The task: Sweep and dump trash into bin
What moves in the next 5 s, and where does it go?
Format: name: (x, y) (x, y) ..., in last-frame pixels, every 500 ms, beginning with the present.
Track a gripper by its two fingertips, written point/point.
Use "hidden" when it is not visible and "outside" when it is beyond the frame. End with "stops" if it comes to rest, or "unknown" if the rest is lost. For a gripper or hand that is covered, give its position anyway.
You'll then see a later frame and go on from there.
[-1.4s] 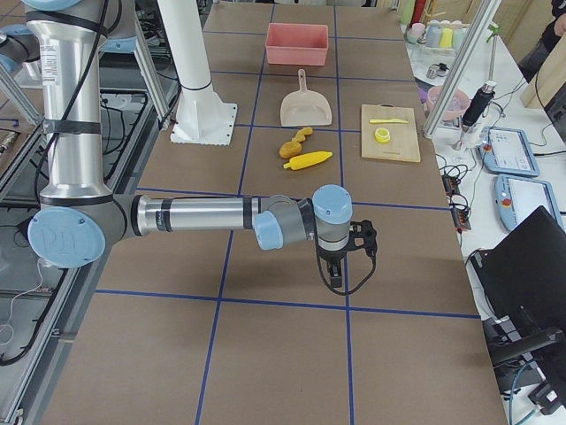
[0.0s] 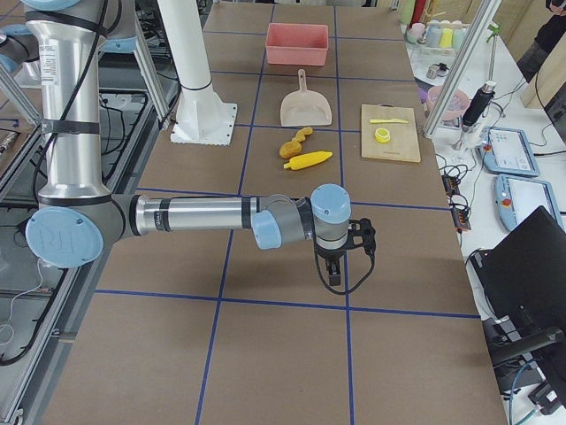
beige hand brush with black bristles: hidden hidden hidden (299, 222) (299, 222) (299, 222) (299, 222) (299, 223) (298, 224) (299, 219) (300, 206)
robot's left gripper: outside/(296, 4) (306, 1)/(300, 8) (310, 23)/(298, 27) (305, 49)/(288, 53) (306, 58)/(288, 60) (309, 61)/(290, 63) (311, 63)/(293, 65) (316, 71)/(298, 73) (315, 76)/(297, 77) (312, 78)/(294, 79) (311, 79)/(294, 80)
robot's right gripper: (329, 251)/(333, 280) (330, 245)/(335, 274) (327, 242)/(331, 271) (314, 207)/(317, 232) (296, 201)/(297, 224) (287, 203)/(288, 224) (278, 208)/(279, 229) (275, 209)/(275, 227) (274, 215)/(273, 224) (271, 218)/(271, 224) (274, 204)/(274, 211)

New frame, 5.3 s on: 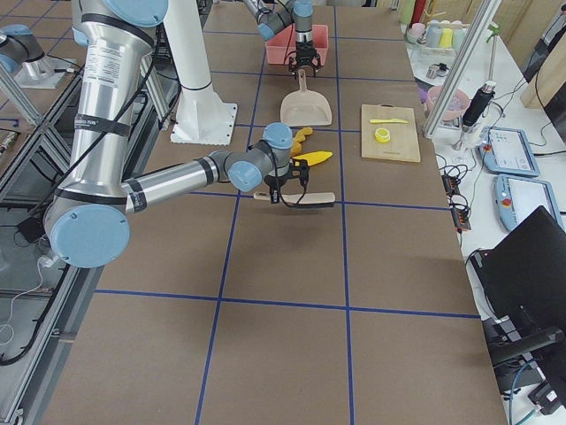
beige hand brush with black bristles: (301, 199) (303, 187) (306, 174) (305, 166) (303, 158) (298, 150) (295, 144) (291, 138) (291, 132) (296, 126) (301, 119)
yellow corn cob: (309, 160) (309, 160) (309, 160) (308, 158) (307, 155) (306, 147) (304, 142) (301, 137) (301, 132) (305, 127) (308, 122)
brownish-yellow potato: (290, 150) (290, 150) (290, 150) (291, 149) (290, 146) (288, 138) (285, 134) (281, 130) (278, 128) stops
robot's right gripper: (273, 195)/(273, 201) (277, 179)/(277, 184) (281, 171)/(281, 175) (280, 163)/(281, 168) (280, 155)/(281, 159) (274, 147)/(275, 151) (272, 139)/(272, 143) (265, 135)/(265, 139) (266, 128)/(265, 133) (271, 123)/(271, 128) (278, 111)/(278, 116)

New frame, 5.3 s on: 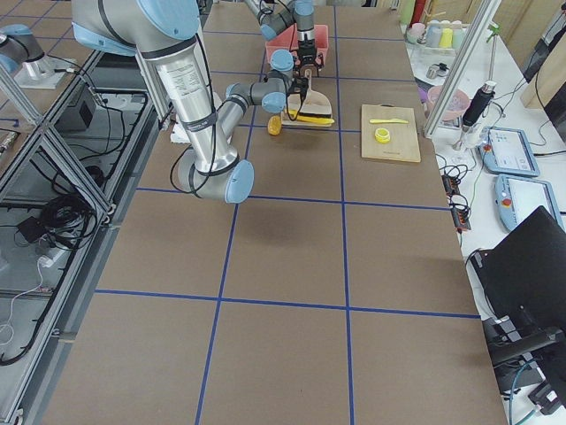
beige hand brush with black bristles: (304, 115) (307, 118) (310, 120) (302, 124) (286, 127) (272, 128) stops
robot's left gripper: (317, 78)/(300, 79) (317, 77)/(300, 79) (317, 77)/(300, 79) (317, 78)/(300, 79) (316, 78)/(299, 79) (316, 78)/(300, 79) (316, 77)/(300, 79) (316, 78)/(301, 79) (317, 80)/(301, 81) (322, 82)/(307, 83) (328, 83)/(313, 85)
robot's right gripper: (282, 104)/(281, 109) (291, 97)/(290, 102) (294, 105)/(292, 111) (275, 110)/(273, 115) (256, 109)/(252, 113) (243, 108)/(239, 112) (241, 111)/(238, 115) (245, 114)/(242, 118) (245, 117)/(243, 122) (246, 117)/(244, 122) (241, 116)/(239, 120)

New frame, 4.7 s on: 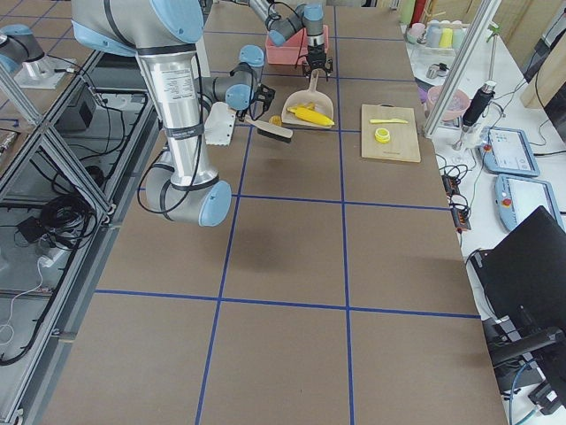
beige hand brush with black bristles: (269, 129) (267, 129) (264, 129) (259, 130) (255, 130) (255, 130) (259, 129) (268, 128) (283, 126) (283, 125) (275, 123)
robot's right gripper: (243, 116)/(241, 121) (240, 116)/(238, 120) (239, 115)/(237, 119) (234, 114)/(232, 119) (230, 115)/(227, 120) (229, 116)/(227, 120) (233, 115)/(231, 119) (240, 114)/(238, 118) (255, 114)/(253, 119) (270, 109)/(268, 113) (252, 104)/(249, 109)

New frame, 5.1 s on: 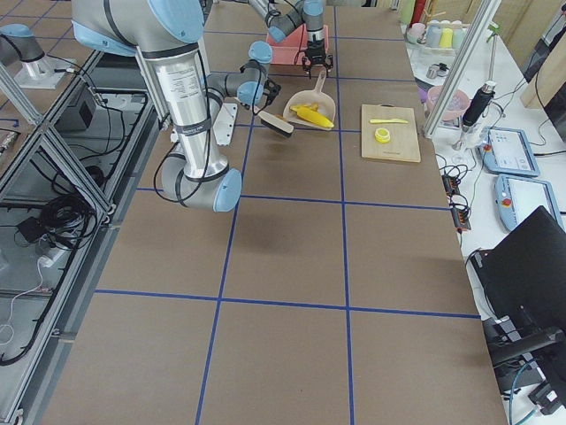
beige hand brush with black bristles: (273, 122) (271, 122) (268, 122) (283, 119) (302, 114) (303, 113) (304, 112) (306, 113) (310, 126) (313, 152) (316, 177)
tan ginger root: (307, 107) (307, 107) (307, 107) (310, 106) (315, 105) stops
brownish-yellow potato: hidden hidden (279, 120) (290, 115) (303, 109) stops
robot's right gripper: (246, 105)/(243, 109) (235, 106)/(232, 110) (247, 108)/(244, 112) (260, 106)/(257, 110) (279, 101)/(276, 105) (289, 98)/(286, 103) (291, 98)/(289, 103) (283, 101)/(281, 105) (286, 115)/(285, 120) (288, 144)/(288, 150) (285, 174)/(286, 180)

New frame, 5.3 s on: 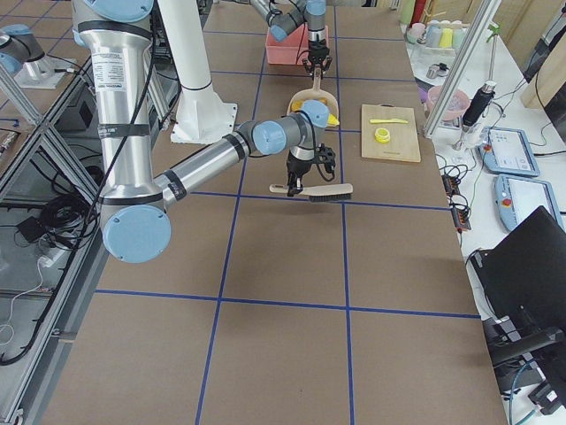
beige hand brush with black bristles: (317, 191) (318, 201) (318, 212) (317, 219) (314, 219) (311, 219) (310, 219) (307, 217) (303, 212) stops
robot's right gripper: (288, 189)/(289, 195) (296, 204)/(295, 210) (296, 211)/(295, 217) (289, 208)/(288, 214) (287, 208)/(286, 214) (284, 210)/(283, 216) (282, 211)/(281, 217) (282, 208)/(281, 219) (284, 201)/(281, 222) stops

